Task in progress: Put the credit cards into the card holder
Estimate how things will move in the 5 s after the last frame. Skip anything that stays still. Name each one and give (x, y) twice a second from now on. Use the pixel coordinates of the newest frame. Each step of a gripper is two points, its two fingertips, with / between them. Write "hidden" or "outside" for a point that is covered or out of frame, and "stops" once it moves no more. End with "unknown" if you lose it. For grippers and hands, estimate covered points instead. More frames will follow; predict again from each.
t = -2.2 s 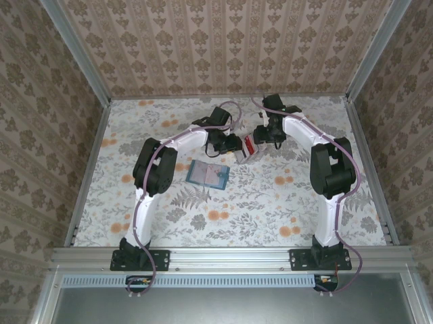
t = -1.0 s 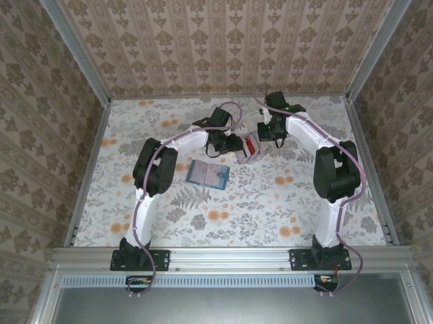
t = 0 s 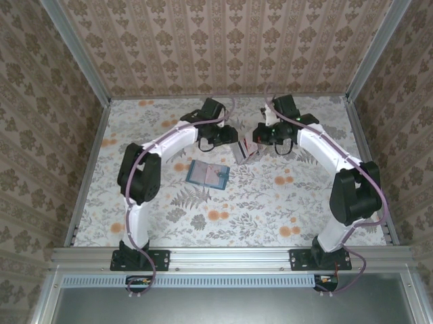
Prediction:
pale pink credit card: (252, 142) (220, 164) (211, 175) (216, 176) (217, 176) (217, 175) (215, 174) (213, 172) (211, 170) (210, 169) (208, 169)
robot's left gripper: (228, 142)/(235, 140) (184, 169)/(192, 166) (184, 175)/(191, 173) (184, 176)/(191, 174) (185, 176)/(192, 174) stops
robot's right gripper: (253, 139)/(253, 139) (214, 171)/(214, 171) (210, 169)/(210, 169) (218, 170)/(219, 170) (219, 171)/(219, 171) (217, 170)/(217, 170) (216, 170)/(216, 170) (215, 167)/(216, 167) (213, 167)/(213, 167) (212, 167)/(212, 167) (206, 166)/(206, 166)

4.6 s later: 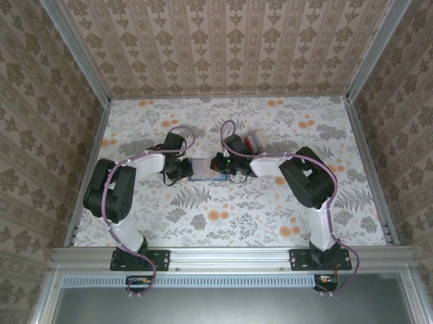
robot's right gripper: (211, 167)/(211, 167) (205, 166)/(205, 166) (202, 166)/(203, 166) (198, 168)/(207, 168) (206, 167)/(216, 167) (210, 166)/(220, 165) (225, 167)/(234, 166) (213, 170)/(217, 169) (210, 166)/(213, 165) stops

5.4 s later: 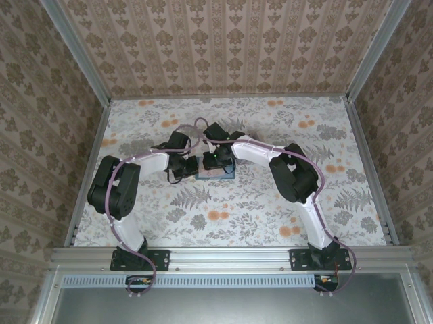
robot's left gripper: (195, 174)/(196, 174) (195, 174)/(196, 174) (196, 174)/(196, 174) (196, 175)/(198, 175) (201, 172)/(203, 171) (202, 164)/(204, 163) (211, 169)/(213, 168) (212, 169)/(213, 168) (211, 168)/(213, 168) stops
robot's right gripper: (207, 167)/(211, 167) (211, 168)/(215, 167) (222, 166)/(227, 165) (225, 171)/(230, 171) (229, 171)/(235, 171) (232, 164)/(237, 164) (230, 165)/(236, 165) (226, 164)/(231, 165) (224, 164)/(229, 165) (224, 166)/(225, 167) (227, 164)/(228, 164)

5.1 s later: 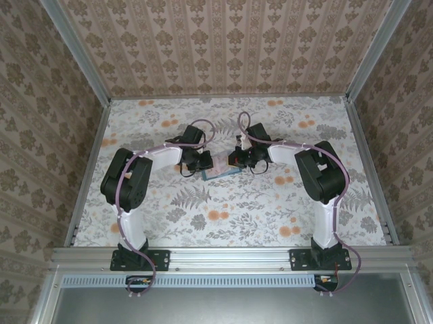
pale pink credit card: (217, 165) (217, 165) (217, 166) (216, 166) (213, 167) (207, 169) stops
robot's left gripper: (208, 168)/(210, 168) (208, 168)/(210, 168) (209, 168)/(210, 167) (209, 168)/(211, 168) (209, 168)/(211, 167) (188, 167)/(191, 166) (178, 167)/(181, 165) (189, 164)/(193, 163) (216, 156)/(220, 154) (234, 144)/(240, 143) (240, 149)/(246, 148)
robot's right gripper: (228, 163)/(228, 164) (230, 164)/(230, 164) (228, 163)/(228, 163) (223, 164)/(224, 164) (213, 166)/(217, 166) (209, 169)/(217, 169) (194, 170)/(205, 169) (221, 161)/(233, 159) (245, 141)/(259, 140) (260, 134)/(274, 133) (263, 138)/(276, 136)

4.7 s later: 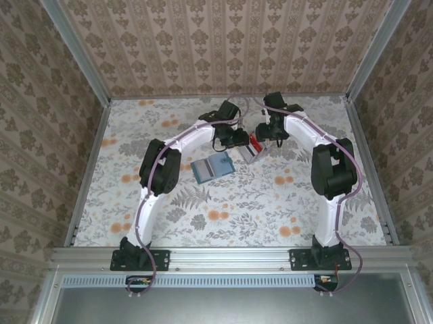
pale credit card with black stripe: (259, 140) (259, 140) (261, 140) (262, 139) (263, 137) (258, 138) (238, 151) (219, 165) stops
robot's left gripper: (240, 145)/(246, 144) (240, 150)/(246, 149) (241, 150)/(247, 149) (241, 150)/(247, 148) (241, 150)/(247, 148) (234, 147)/(240, 145) (199, 160)/(205, 159) (190, 175)/(196, 173) stops
robot's right gripper: (261, 138)/(275, 137) (265, 137)/(278, 136) (267, 137)/(278, 136) (269, 135)/(274, 134) (269, 132)/(269, 132) (264, 128)/(265, 128) (232, 153)/(232, 153) (220, 164)/(220, 164) stops

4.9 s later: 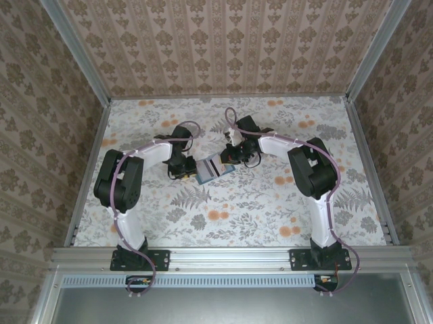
pale credit card with black stripe: (218, 164) (217, 164) (217, 164) (216, 164) (215, 164) (213, 165) (209, 165) (206, 169) (205, 172) stops
robot's left gripper: (189, 177)/(193, 175) (189, 177)/(193, 175) (189, 177)/(193, 175) (189, 177)/(193, 175) (189, 177)/(193, 175) (189, 177)/(193, 175) (189, 177)/(193, 175) (189, 177)/(193, 175) (189, 176)/(194, 174) (189, 154)/(194, 152) (193, 153)/(198, 151)
robot's right gripper: (220, 163)/(221, 163) (220, 159)/(220, 159) (219, 162)/(219, 162) (218, 161)/(218, 161) (218, 163)/(219, 163) (216, 162)/(217, 162) (213, 163)/(213, 163) (208, 170)/(209, 170) (205, 173)/(209, 172) (210, 167)/(215, 166) (227, 185)/(232, 184)

